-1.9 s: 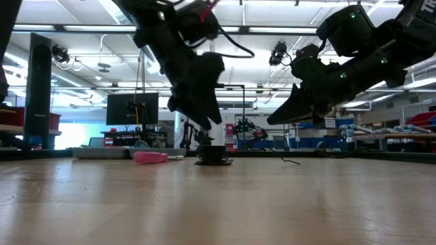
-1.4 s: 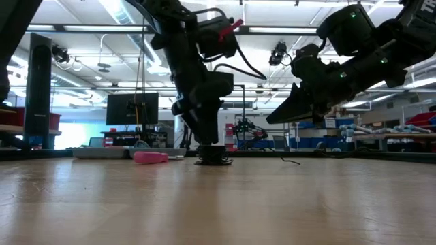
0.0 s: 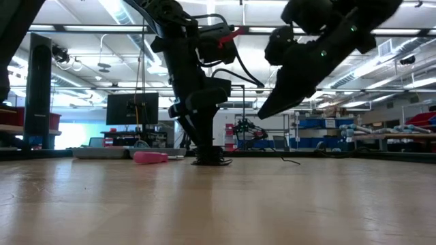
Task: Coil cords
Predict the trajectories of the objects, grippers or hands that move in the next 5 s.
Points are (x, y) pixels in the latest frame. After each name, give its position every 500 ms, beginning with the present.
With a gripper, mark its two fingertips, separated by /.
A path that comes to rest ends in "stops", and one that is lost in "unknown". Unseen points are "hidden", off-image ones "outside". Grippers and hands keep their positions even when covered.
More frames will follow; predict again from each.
thin black cord: (218, 157) (219, 156) (220, 156) (221, 155) (235, 150) (247, 159) (238, 158) (235, 161) (238, 160) (264, 162) (269, 162)
robot's right gripper: (259, 116)/(260, 118) (271, 148)/(271, 148) (257, 147)/(258, 147) (313, 150)/(313, 150) (411, 107)/(411, 107) (374, 88)/(374, 88) (285, 120)/(286, 119) (237, 154)/(240, 150) (249, 173)/(249, 173) (353, 148)/(353, 148) (345, 94)/(345, 94)

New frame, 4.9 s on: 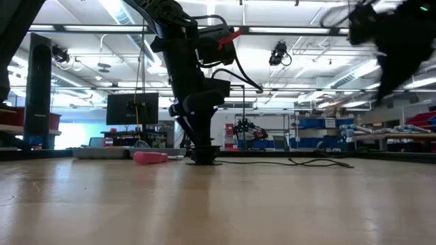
thin black cord: (269, 162) (269, 162) (269, 162) (279, 163) (309, 157) (317, 159) (318, 159) (319, 159) (326, 158) stops
robot's right gripper: (382, 107)/(382, 107) (268, 122)/(270, 121) (245, 168)/(249, 164) (272, 175)/(272, 175) (417, 135)/(417, 135) (284, 103)/(285, 103) (236, 148)/(239, 146) (242, 158)/(243, 158) (309, 158)/(309, 158) (325, 102)/(325, 102) (245, 147)/(247, 145)

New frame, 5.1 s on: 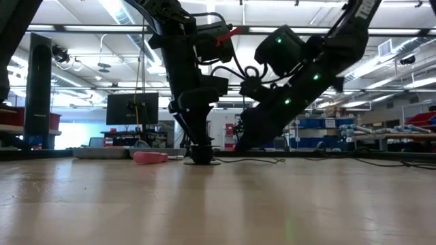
thin black cord: (324, 161) (324, 161) (337, 159) (329, 159) (324, 159) (325, 160) (346, 158) (348, 154) (346, 159) (346, 159) (364, 155)
robot's right gripper: (238, 151)/(241, 149) (242, 170)/(243, 169) (348, 147)/(348, 147) (311, 86)/(311, 86) (253, 136)/(257, 135) (229, 165)/(232, 163) (322, 156)/(322, 156) (338, 103)/(338, 103) (256, 120)/(258, 118) (230, 161)/(231, 158) (294, 163)/(294, 163)

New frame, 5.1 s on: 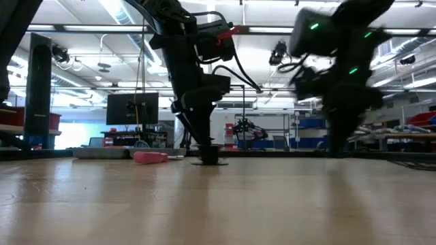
thin black cord: (368, 154) (359, 156) (355, 160) (354, 161) (354, 161) (355, 161) (357, 161) (351, 160) (341, 158) (346, 159) (351, 161)
robot's right gripper: (328, 158)/(327, 158) (413, 113)/(412, 113) (288, 91)/(290, 90) (269, 117)/(273, 117) (234, 153)/(240, 150) (267, 166)/(267, 166) (405, 121)/(405, 121) (283, 90)/(285, 91) (237, 147)/(242, 144) (237, 173)/(238, 173) (346, 143)/(346, 143)

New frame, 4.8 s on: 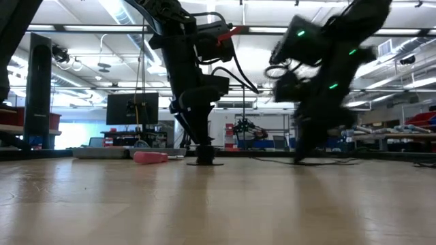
black spool: (205, 155) (205, 155) (204, 155) (204, 155) (204, 155) (205, 155) (205, 155) (206, 155) (206, 155) (207, 155) (215, 153)
thin black cord: (353, 161) (349, 161) (345, 161) (346, 161) (368, 160) (376, 159) (362, 158) (349, 156) (349, 156) (349, 156) (358, 155)
robot's right gripper: (289, 164)/(289, 164) (362, 118)/(362, 118) (256, 108)/(258, 108) (222, 159)/(227, 155) (263, 164)/(263, 164) (404, 133)/(404, 133) (316, 103)/(316, 103) (254, 78)/(259, 81) (214, 127)/(219, 132) (204, 140)/(206, 142) (285, 140)/(285, 140)

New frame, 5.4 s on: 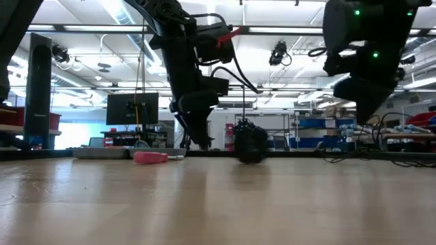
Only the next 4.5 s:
black spool: (251, 145) (330, 146) (309, 146) (287, 146) (279, 146) (279, 146) (276, 146) (269, 146) (257, 146) (250, 146)
thin black cord: (371, 150) (381, 156) (373, 154) (364, 152) (359, 152) (357, 152) stops
robot's left gripper: (198, 142)/(204, 146) (200, 142)/(206, 145) (201, 142)/(207, 145) (201, 141)/(208, 145) (203, 141)/(210, 144) (220, 134)/(227, 137) (250, 115)/(261, 112) (248, 117)/(260, 113) (239, 128)/(250, 125) (240, 143)/(248, 141)
robot's right gripper: (361, 122)/(361, 122) (327, 123)/(327, 123) (273, 98)/(273, 98) (297, 115)/(297, 114) (294, 131)/(295, 130) (290, 143)/(290, 143) (287, 141)/(287, 141) (271, 143)/(271, 144) (258, 148)/(258, 148) (258, 148)/(258, 148)

